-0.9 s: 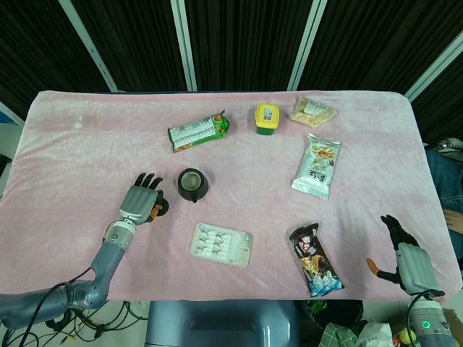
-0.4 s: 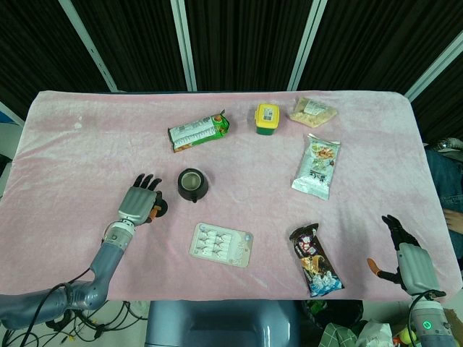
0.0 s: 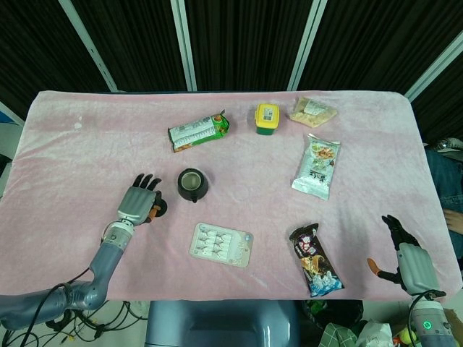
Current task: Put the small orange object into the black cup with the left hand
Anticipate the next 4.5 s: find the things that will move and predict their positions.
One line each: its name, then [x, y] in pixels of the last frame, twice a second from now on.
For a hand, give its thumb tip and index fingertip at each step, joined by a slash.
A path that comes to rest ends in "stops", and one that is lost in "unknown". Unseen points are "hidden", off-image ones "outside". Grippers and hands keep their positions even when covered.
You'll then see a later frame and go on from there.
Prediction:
black lid with orange knob: [158, 207] [155, 205] [160, 192] [175, 174] [186, 177] [191, 179] stops
left robot hand: [155, 210]/[158, 204] [152, 207]/[155, 202] [157, 194]/[159, 188] [172, 177]/[176, 171] [183, 179]/[187, 173] [189, 181]/[192, 176] [188, 182]/[190, 177] [189, 183]/[190, 177] [159, 183]/[165, 156] [94, 217]/[97, 180]
right robot hand: [368, 259]/[382, 216] [368, 259]/[382, 216] [367, 259]/[381, 216] [369, 259]/[383, 216] [369, 258]/[383, 215] [368, 258]/[383, 215] [368, 258]/[382, 215] [368, 258]/[382, 215] [370, 257]/[384, 214] [375, 252]/[386, 209]

